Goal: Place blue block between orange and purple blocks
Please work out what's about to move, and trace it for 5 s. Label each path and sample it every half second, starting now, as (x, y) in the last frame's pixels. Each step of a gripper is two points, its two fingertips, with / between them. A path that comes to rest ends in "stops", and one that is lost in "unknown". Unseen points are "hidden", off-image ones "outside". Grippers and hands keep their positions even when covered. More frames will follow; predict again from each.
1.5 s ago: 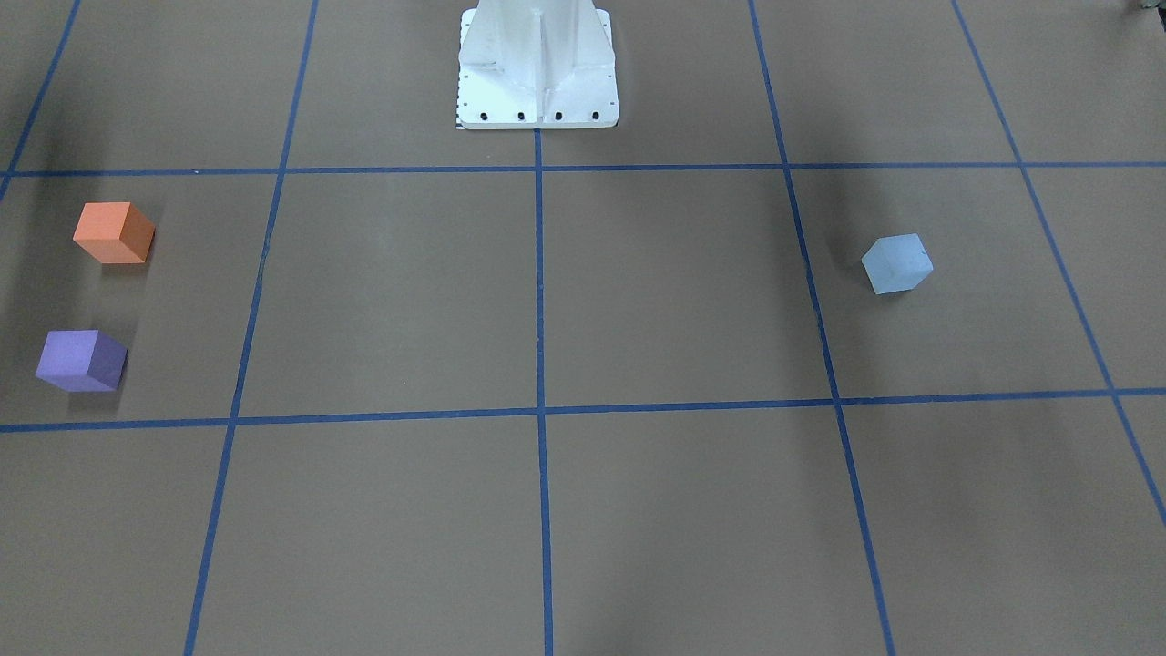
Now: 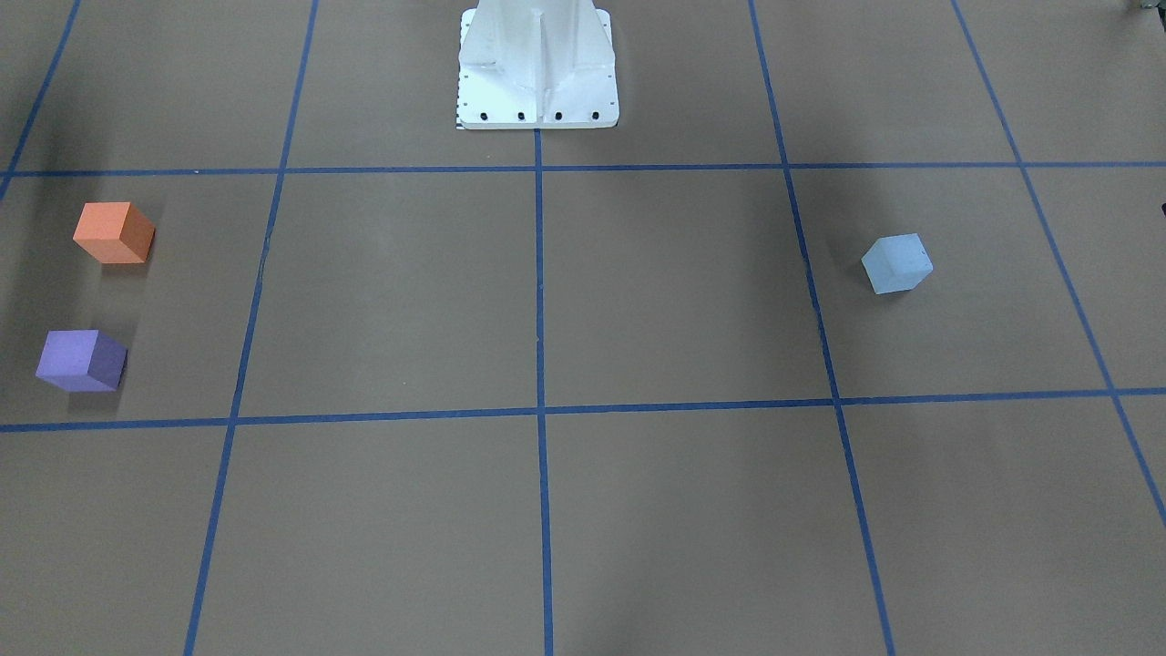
light blue block: (896, 264) (896, 264) (896, 264) (896, 264) (880, 266) (788, 273) (696, 280) (611, 286) (553, 284) (543, 284) (543, 284)
robot's left gripper: outside/(1164, 213) (1107, 248)/(1046, 242) (974, 262)/(918, 267) (930, 258)/(875, 263) (921, 263)/(869, 269) (877, 278)/(845, 280) (747, 289)/(711, 289) (605, 295)/(569, 294) (563, 293)/(527, 293) (582, 285)/(517, 281) (745, 290)/(677, 277)

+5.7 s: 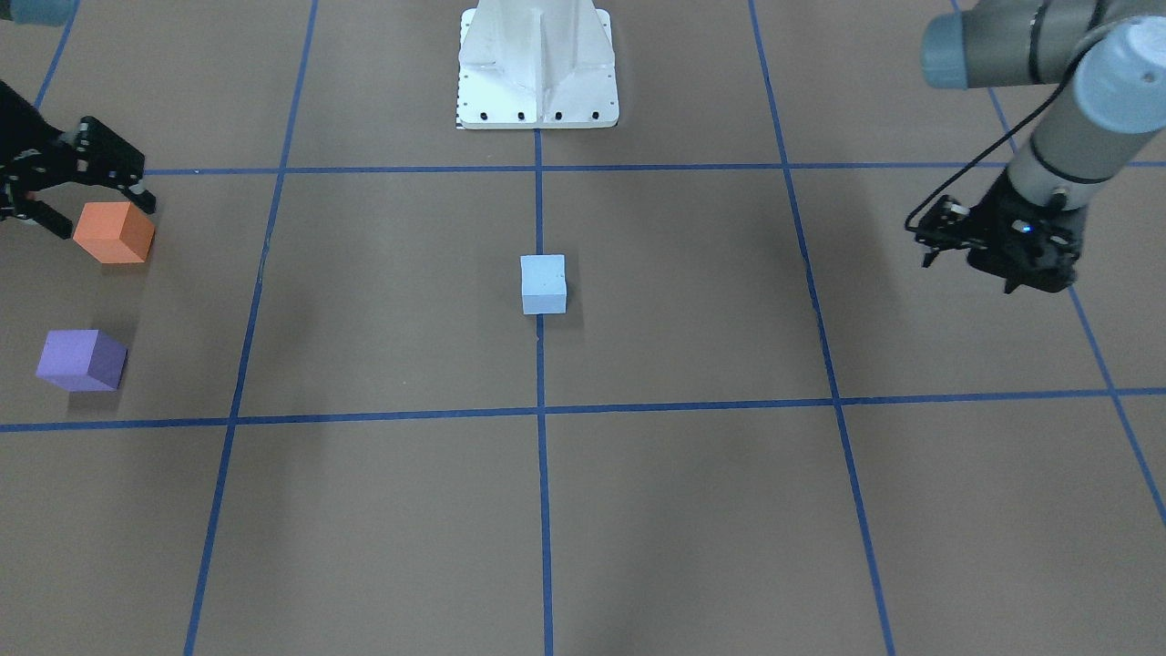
light blue block: (543, 284) (543, 284) (543, 284) (543, 284) (543, 284) (540, 283) (503, 272) (343, 280) (217, 279) (113, 273) (89, 279)
robot's left gripper: (1145, 273)/(1065, 248) outside outside outside outside outside outside stops
robot's right gripper: (266, 209)/(191, 230) (440, 214)/(369, 230) (534, 249)/(466, 261) (571, 273)/(507, 283) (577, 289)/(516, 299) (566, 294)/(528, 300) (501, 282)/(458, 288) (309, 286)/(262, 295) (166, 276)/(120, 280) (119, 270)/(75, 273) (112, 297)/(72, 300)

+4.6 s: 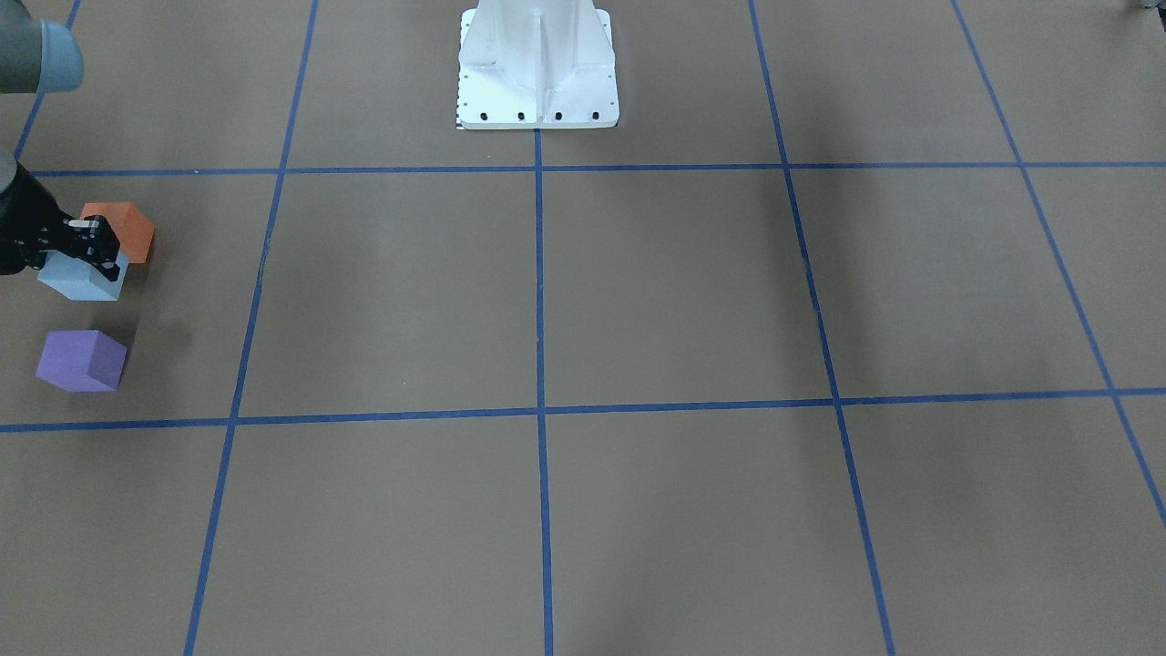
light blue block: (84, 272) (91, 282) (97, 292) stops
robot's right gripper: (116, 278)/(74, 281) (112, 300)/(73, 303) (121, 303)/(81, 307) (132, 294)/(67, 302) (92, 269)/(23, 280) outside outside stops

